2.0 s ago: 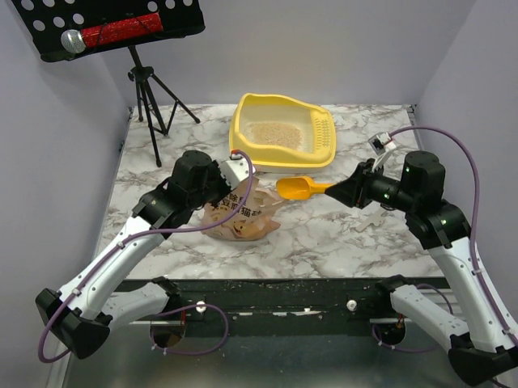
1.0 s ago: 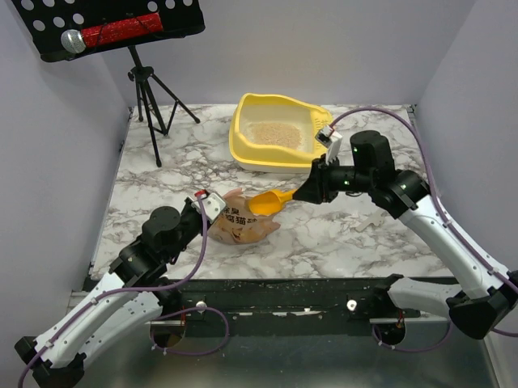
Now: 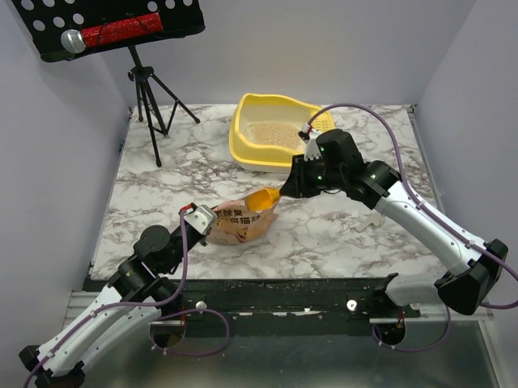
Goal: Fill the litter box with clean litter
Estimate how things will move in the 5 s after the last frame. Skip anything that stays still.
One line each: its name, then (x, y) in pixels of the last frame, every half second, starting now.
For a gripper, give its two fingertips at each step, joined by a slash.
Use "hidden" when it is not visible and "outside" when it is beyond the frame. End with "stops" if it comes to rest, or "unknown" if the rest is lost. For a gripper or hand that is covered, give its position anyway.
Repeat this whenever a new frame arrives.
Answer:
orange plastic scoop: (264, 199) (261, 201) (253, 209) (246, 215) (246, 217) (250, 218) (264, 216) (277, 214) (281, 218) stops
robot's left gripper: (219, 207)/(219, 207) (222, 208)/(222, 208) (229, 206)/(229, 206) (231, 208)/(231, 208) (230, 208)/(230, 208) (232, 208)/(232, 208) (233, 208)/(233, 208) (238, 209)/(238, 209) (239, 211)/(239, 211) (238, 211)/(238, 211) (234, 209)/(234, 209)
robot's right gripper: (284, 189)/(290, 188) (276, 197)/(281, 195) (262, 209)/(266, 208) (253, 219)/(255, 220) (251, 218)/(253, 220) (269, 217)/(270, 219) (286, 214)/(286, 216) (301, 213)/(301, 215) (307, 220)/(307, 222) (311, 221)/(311, 223) (313, 222)/(313, 224)

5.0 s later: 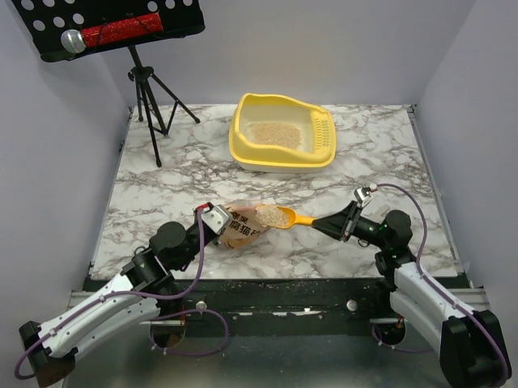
orange plastic scoop: (283, 217) (284, 212) (285, 203) (286, 187) (286, 158) (282, 129) (284, 127) (299, 126) (307, 119) (305, 124) (295, 157)
robot's right gripper: (313, 222)/(313, 224) (315, 218)/(315, 220) (317, 210)/(317, 212) (318, 194)/(317, 198) (316, 167)/(315, 171) (309, 138)/(308, 142) (302, 129)/(303, 133) (312, 127)/(315, 130) (314, 110)/(320, 111) (317, 127)/(324, 126) (312, 165)/(317, 163)

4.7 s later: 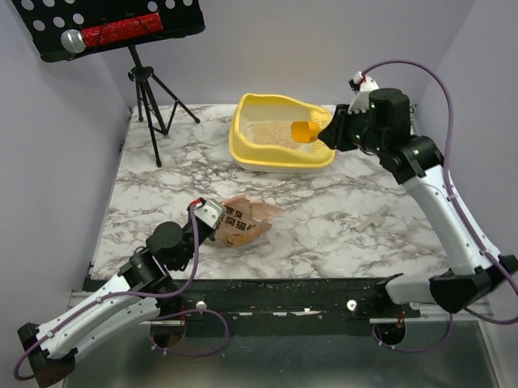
orange plastic scoop: (307, 132) (288, 173) (277, 193) (268, 208) (259, 214) (249, 217) (242, 218) (243, 216) (248, 216) (260, 214) (268, 213)
robot's right gripper: (320, 135)/(326, 134) (311, 176)/(315, 173) (302, 190)/(306, 187) (287, 205)/(291, 202) (268, 205)/(272, 203) (253, 215)/(257, 214) (248, 220)/(250, 221) (251, 219)/(252, 221) (268, 217)/(269, 219) (282, 217)/(282, 220) (294, 217)/(293, 219)

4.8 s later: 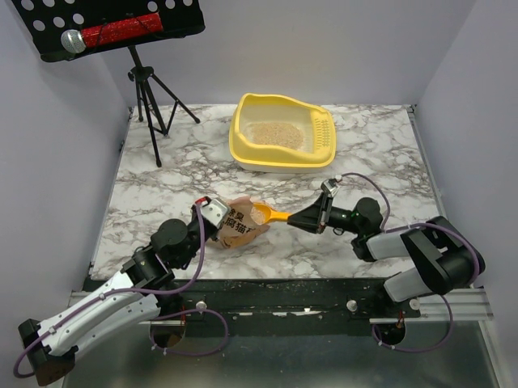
orange plastic scoop: (265, 214) (273, 212) (279, 210) (280, 202) (280, 191) (278, 149) (287, 135) (298, 126) (306, 123) (299, 136) (290, 170)
robot's right gripper: (289, 217)/(288, 219) (302, 217)/(301, 219) (308, 218)/(307, 220) (309, 222)/(309, 224) (311, 202)/(311, 205) (305, 161)/(304, 165) (308, 134)/(308, 138) (316, 132)/(319, 135) (311, 126)/(317, 127) (311, 128)/(318, 127) (309, 188)/(314, 186)

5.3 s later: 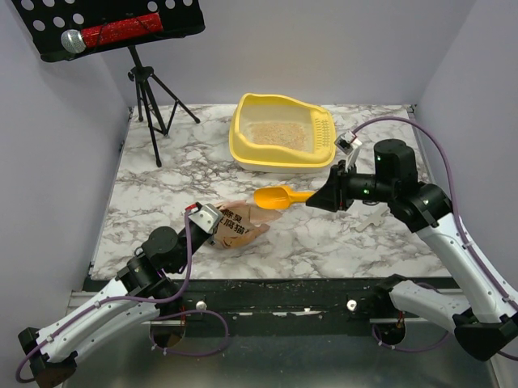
orange plastic scoop: (280, 197) (271, 210) (263, 214) (254, 215) (247, 217) (243, 217) (243, 217) (249, 217) (260, 217) (267, 217) (272, 217)
robot's right gripper: (307, 200)/(311, 198) (295, 208)/(298, 206) (284, 210)/(288, 209) (268, 211)/(272, 211) (255, 219)/(258, 220) (253, 220)/(255, 222) (255, 220)/(256, 221) (267, 222)/(267, 223) (282, 223)/(282, 224) (291, 222)/(290, 224) (297, 221)/(297, 222)

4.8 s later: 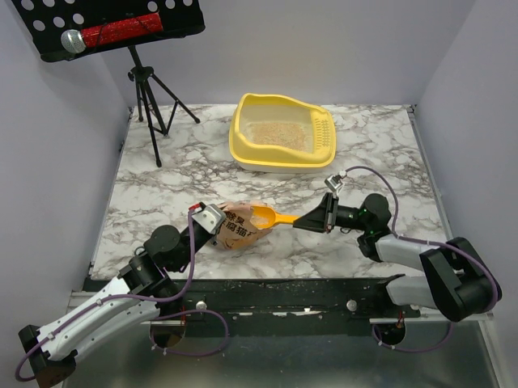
orange plastic scoop: (270, 217) (274, 216) (277, 213) (278, 213) (269, 214) (260, 215) (259, 217) (260, 217) (252, 215) (244, 222) (246, 223)
robot's left gripper: (232, 208)/(232, 208) (232, 208)/(232, 208) (231, 208)/(231, 208) (231, 208)/(231, 208) (232, 208)/(232, 208) (232, 209)/(232, 209) (228, 209)/(228, 209) (225, 207)/(225, 207) stops
robot's right gripper: (294, 222)/(294, 223) (301, 222)/(301, 222) (307, 221)/(307, 222) (309, 221)/(309, 222) (305, 211)/(307, 212) (286, 211)/(290, 211) (277, 215)/(281, 213) (281, 219)/(285, 217) (262, 212)/(267, 210) (253, 232)/(257, 231) (259, 236)/(262, 236)

